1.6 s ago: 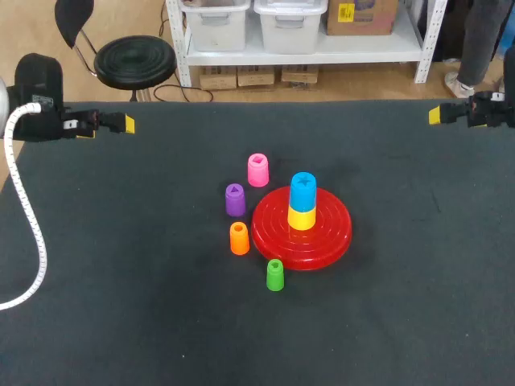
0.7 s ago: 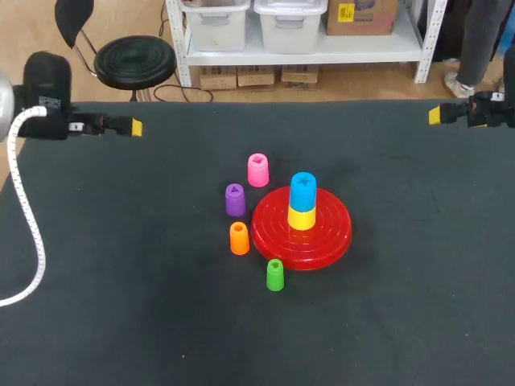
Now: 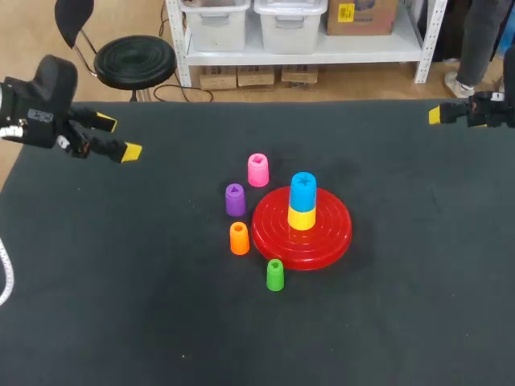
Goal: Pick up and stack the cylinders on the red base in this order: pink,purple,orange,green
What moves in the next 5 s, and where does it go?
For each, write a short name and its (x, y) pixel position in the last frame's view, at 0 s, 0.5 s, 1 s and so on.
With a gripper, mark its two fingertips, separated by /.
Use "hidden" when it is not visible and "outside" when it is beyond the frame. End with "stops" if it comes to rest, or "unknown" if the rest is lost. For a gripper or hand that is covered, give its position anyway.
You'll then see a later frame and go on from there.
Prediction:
robot's left gripper: (115, 127)/(137, 153) (125, 136)/(129, 178) (119, 137)/(117, 177) (127, 145)/(116, 185) (131, 146)/(123, 186) (126, 151)/(117, 190) stops
robot's right gripper: (433, 119)/(469, 122) (433, 119)/(468, 122) (433, 119)/(469, 122) (433, 119)/(469, 122) (433, 119)/(468, 122) (433, 119)/(469, 122) (436, 110)/(473, 108) (379, 80)/(416, 62) (319, 89)/(345, 61) (305, 80)/(332, 54) (287, 94)/(311, 65)

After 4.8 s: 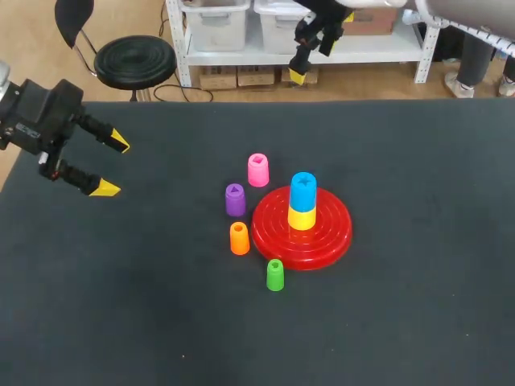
robot's right gripper: (297, 80)/(322, 53) (277, 107)/(299, 75) (267, 116)/(287, 84) (266, 127)/(284, 96) (256, 142)/(272, 113) (254, 146)/(274, 119) (255, 154)/(274, 126) (255, 161)/(274, 134) (254, 167)/(271, 141) (251, 175)/(268, 148) (250, 175)/(268, 148)

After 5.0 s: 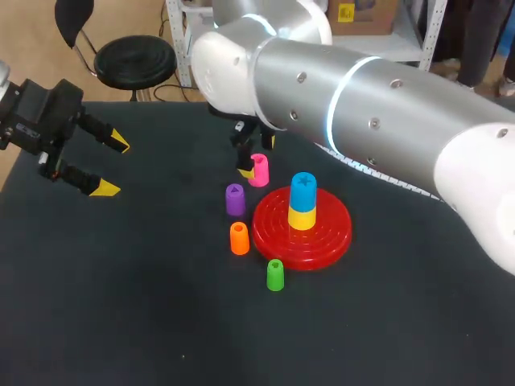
pink cylinder: (257, 170) (258, 170) (259, 169) (260, 166) (266, 144) (276, 122) (291, 117) (303, 126) (306, 139) (303, 147) (306, 154)
robot's right gripper: (250, 175)/(268, 148) (251, 176)/(269, 149) (255, 171)/(265, 156) (257, 168)/(265, 157) (264, 144)/(272, 132) (272, 122)/(280, 109) (288, 115)/(298, 101) (301, 130)/(311, 116) (304, 141)/(314, 127) (300, 151)/(309, 136) (307, 158)/(316, 144)

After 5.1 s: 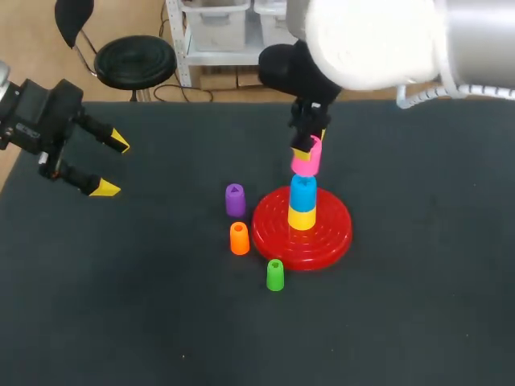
pink cylinder: (307, 156) (307, 160) (307, 164) (301, 162) (304, 166) (304, 169) stops
robot's right gripper: (305, 157)/(314, 143) (301, 160)/(311, 147) (305, 165)/(315, 153) (298, 164)/(308, 151) (302, 168)/(312, 155) (301, 172)/(311, 158) (301, 174)/(311, 160) (303, 175)/(314, 161) (303, 174)/(314, 161) (289, 174)/(312, 137) (259, 170)/(277, 132)

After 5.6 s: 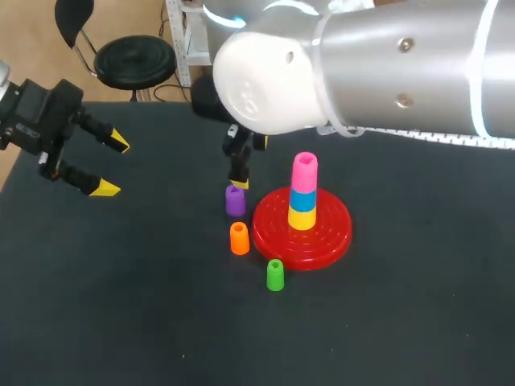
purple cylinder: (235, 200) (235, 200) (235, 200) (235, 200) (235, 200) (235, 200) (235, 201) (235, 201) (235, 200) (238, 184) (248, 147)
robot's right gripper: (243, 185)/(259, 149) (233, 194)/(248, 159) (229, 200)/(244, 166) (231, 202)/(245, 170) (229, 207)/(243, 175) (228, 210)/(242, 179) (229, 212)/(243, 181) (233, 205)/(241, 189) (235, 202)/(240, 191) (237, 186)/(242, 174) (246, 140)/(252, 126)

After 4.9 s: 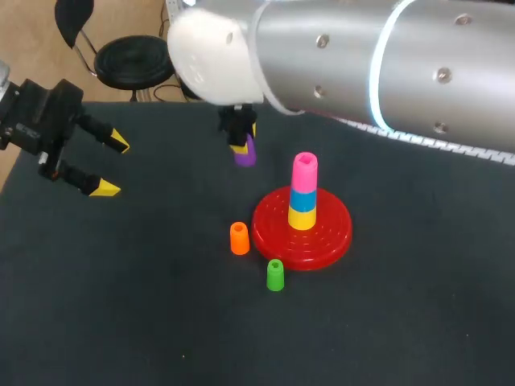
purple cylinder: (244, 150) (263, 135) (283, 119) (297, 122) (306, 135) (306, 145) (304, 142) (306, 145) (308, 149) (306, 150) (302, 150)
robot's right gripper: (244, 148)/(249, 135) (263, 113)/(270, 98) (287, 103)/(295, 88) (305, 121)/(313, 109) (307, 138)/(316, 126) (307, 145)/(315, 133) (304, 141)/(312, 129) (307, 148)/(316, 137) (309, 149)/(317, 137) (309, 150)/(316, 139) (303, 150)/(310, 139)

